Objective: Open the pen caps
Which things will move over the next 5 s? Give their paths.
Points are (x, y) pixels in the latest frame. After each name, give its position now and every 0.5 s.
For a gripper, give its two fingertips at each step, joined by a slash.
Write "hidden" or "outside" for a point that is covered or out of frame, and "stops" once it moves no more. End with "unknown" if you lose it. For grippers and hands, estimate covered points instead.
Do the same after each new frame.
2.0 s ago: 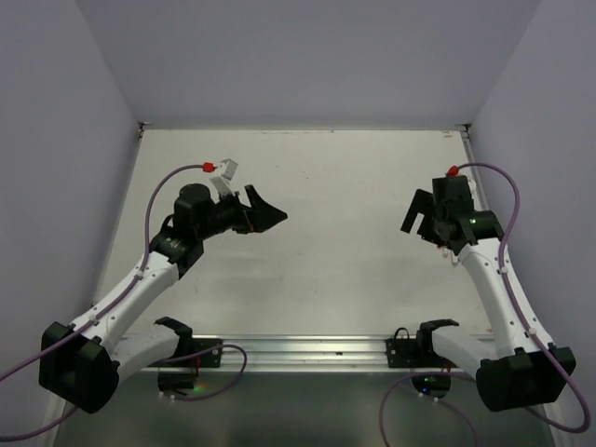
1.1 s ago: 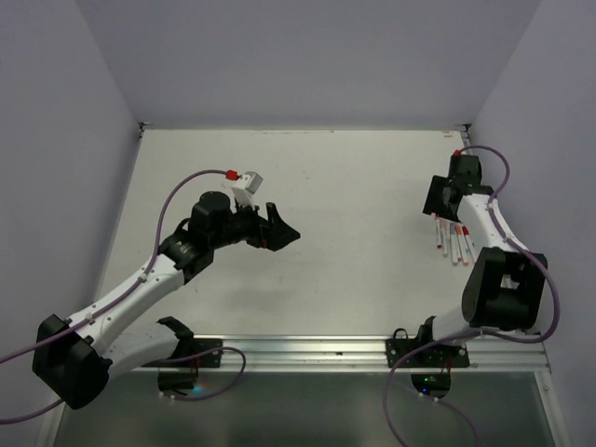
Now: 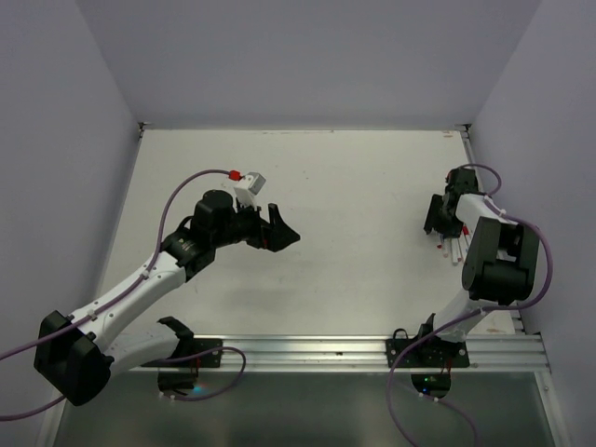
white pen with pink end: (438, 232) (431, 229) (391, 217) (329, 228) (300, 242) (298, 239) (295, 238) hidden (294, 238) (290, 240) (284, 241)
pink pen cap: hidden hidden hidden (322, 209) (291, 223) (291, 221) hidden hidden hidden hidden hidden
robot's left gripper: (276, 228)/(299, 236) (276, 228)/(299, 236) (281, 220)/(301, 226) (280, 209)/(297, 208) (288, 219)/(300, 217) (292, 217)/(296, 216) (294, 217)/(295, 217) (295, 216)/(295, 216) (294, 217)/(295, 217) (278, 206)/(279, 206) (245, 192)/(246, 191)
robot's right gripper: (429, 232)/(443, 236) (432, 235)/(435, 236) (390, 216)/(391, 216) (331, 236)/(331, 236) (302, 248)/(302, 248) (300, 246)/(301, 246) (291, 248)/(303, 242) (280, 246)/(302, 234) (287, 241)/(288, 240) (284, 247)/(287, 246) (275, 245)/(278, 244)

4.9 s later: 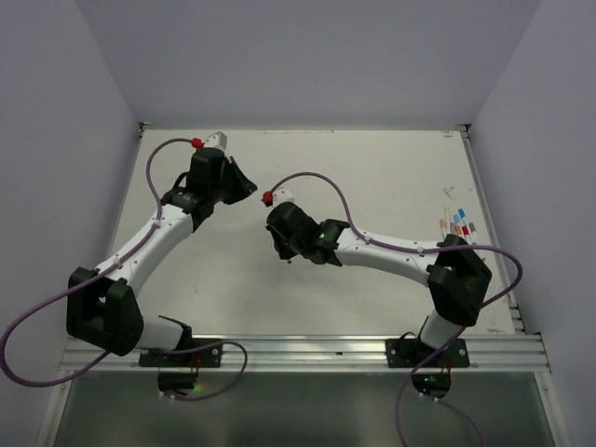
white pen with pink end: (284, 242) (288, 225) (311, 197) (313, 200) (314, 203) stops
robot's left gripper: (253, 188)/(253, 188) (206, 214)/(207, 214) (198, 234)/(198, 234) (204, 235)/(204, 235) (202, 236)/(207, 234) (200, 237)/(210, 233) (193, 236)/(212, 228) (204, 223)/(225, 215) (264, 226)/(285, 224) (275, 229)/(295, 228) (275, 229)/(295, 228)
robot's right gripper: (277, 246)/(280, 245) (292, 227)/(295, 227) (307, 194)/(309, 193) (314, 199)/(317, 198) (315, 205)/(318, 205) (313, 207)/(319, 206) (305, 209)/(321, 205) (336, 189)/(367, 185) (421, 215)/(450, 223) (424, 225)/(450, 233) (430, 233)/(454, 243)

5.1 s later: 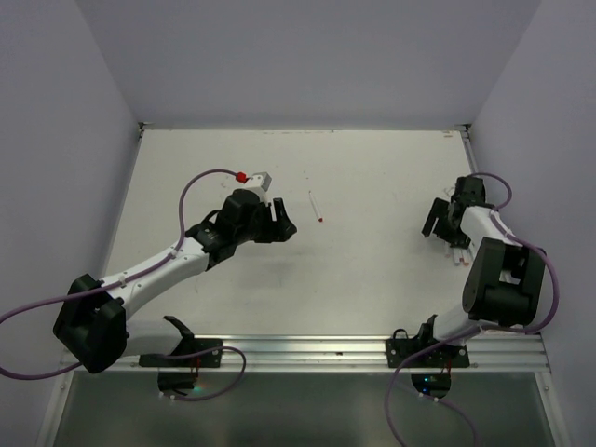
white pen with peach end: (445, 239) (445, 239) (442, 238) (401, 233) (358, 227) (333, 225) (320, 225) (310, 226) (305, 226) (298, 228) (286, 229)
peach pen cap: hidden hidden hidden hidden (332, 206) (325, 206) (312, 206) (304, 207) hidden hidden hidden
robot's left gripper: (275, 228)/(295, 228) (275, 229)/(295, 229) (275, 229)/(295, 229) (274, 230)/(294, 230) (284, 206)/(300, 206) (301, 201)/(313, 200) (308, 205)/(316, 204) (312, 203)/(313, 203) (310, 203)/(311, 203) (298, 203)/(299, 202) (284, 203)/(285, 203)
robot's right gripper: (427, 235)/(450, 244) (427, 238)/(449, 247) (434, 244)/(443, 248) (421, 244)/(424, 244) (366, 224)/(369, 223) (325, 238)/(327, 237) (314, 235)/(316, 234) (313, 236)/(315, 235) (304, 230)/(305, 230) (298, 231)/(299, 230) (284, 234)/(285, 234)

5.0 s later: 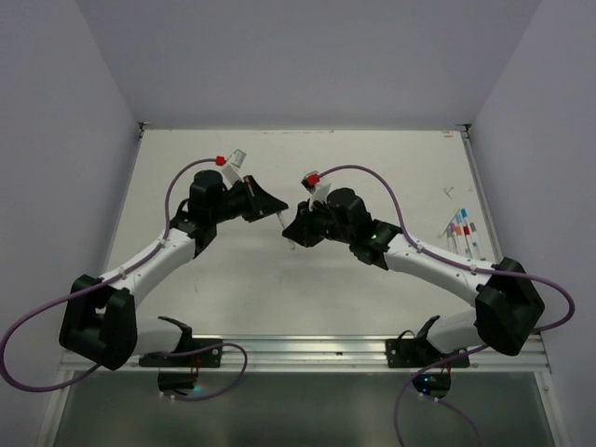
white pen with peach end: (286, 229) (277, 227) (274, 220) (272, 217) (275, 218) (284, 231) (307, 226) (328, 203) (329, 204) (325, 207) (324, 208)
peach pen cap: hidden hidden hidden hidden hidden hidden (233, 186) (233, 207) (235, 210) (232, 216) (221, 231)
robot's left gripper: (284, 203)/(285, 203) (275, 199)/(276, 199) (273, 193)/(273, 193) (272, 193)/(272, 193) (272, 187)/(272, 187) (244, 172)/(245, 171) (231, 173)/(233, 173) (233, 205)/(234, 205) (235, 206)/(236, 205) (234, 209)/(235, 208) (218, 232)/(219, 231)
robot's right gripper: (284, 234)/(285, 234) (267, 243)/(275, 237) (260, 248)/(266, 242) (258, 231)/(261, 230) (263, 225)/(266, 224) (278, 251)/(280, 250) (316, 220)/(318, 219) (326, 218)/(329, 217) (324, 206)/(326, 205) (320, 206)/(328, 204) (322, 203)/(338, 199)

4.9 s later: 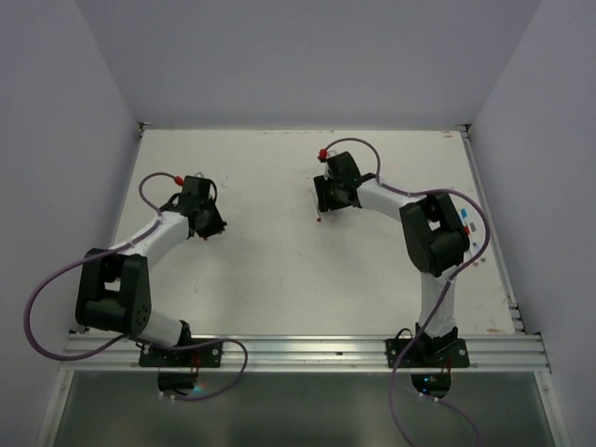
white pen with pale yellow end: hidden hidden hidden hidden hidden (448, 223) (448, 223) (448, 223) (437, 218) (403, 202) (351, 207)
robot's left gripper: (220, 229)/(222, 229) (216, 233)/(218, 233) (209, 237)/(221, 231) (213, 206)/(230, 198) (268, 226)/(286, 224) (272, 226)/(289, 225) (272, 226)/(289, 225) (271, 230)/(288, 229) (271, 230)/(289, 229) (276, 221)/(292, 221) (280, 208)/(291, 207)
robot's right gripper: (320, 207)/(332, 204) (338, 186)/(369, 183) (356, 193)/(390, 191) (396, 203)/(429, 207) (425, 232)/(452, 239) (427, 211)/(448, 219) (439, 212)/(457, 220) (441, 216)/(456, 223) (446, 213)/(450, 216) (427, 207)/(427, 207) (347, 205)/(348, 205)

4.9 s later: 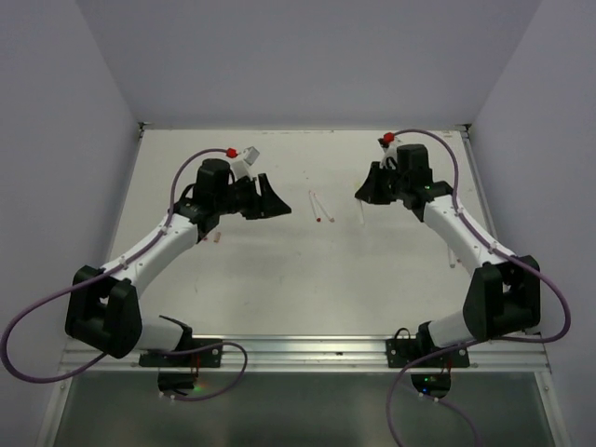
white pen with pale yellow end: (359, 204) (328, 217) (302, 228) (297, 230) (294, 227) (292, 223) (291, 220) (289, 217) (287, 222) (298, 242) (330, 220)
pale yellow pen cap: (356, 186) (322, 199) (293, 210) (287, 212) (286, 208) (285, 206) hidden hidden (274, 197) (242, 170) (240, 199)
robot's left gripper: (279, 210)/(290, 209) (289, 207)/(297, 205) (288, 205)/(296, 204) (288, 206)/(294, 204) (290, 203)/(291, 203) (289, 200)/(289, 200) (288, 202)/(289, 202) (284, 193)/(285, 193) (279, 195)/(280, 194) (244, 163)/(245, 162) (236, 199)/(238, 198)
robot's right gripper: (358, 195)/(359, 195) (309, 221)/(310, 221) (296, 217)/(296, 217) (290, 219)/(290, 219) (284, 219)/(293, 215) (283, 225)/(284, 224) (279, 225)/(281, 224) (279, 217)/(281, 216) (277, 219)/(279, 218) (289, 244)/(291, 244) (338, 207)/(340, 207)

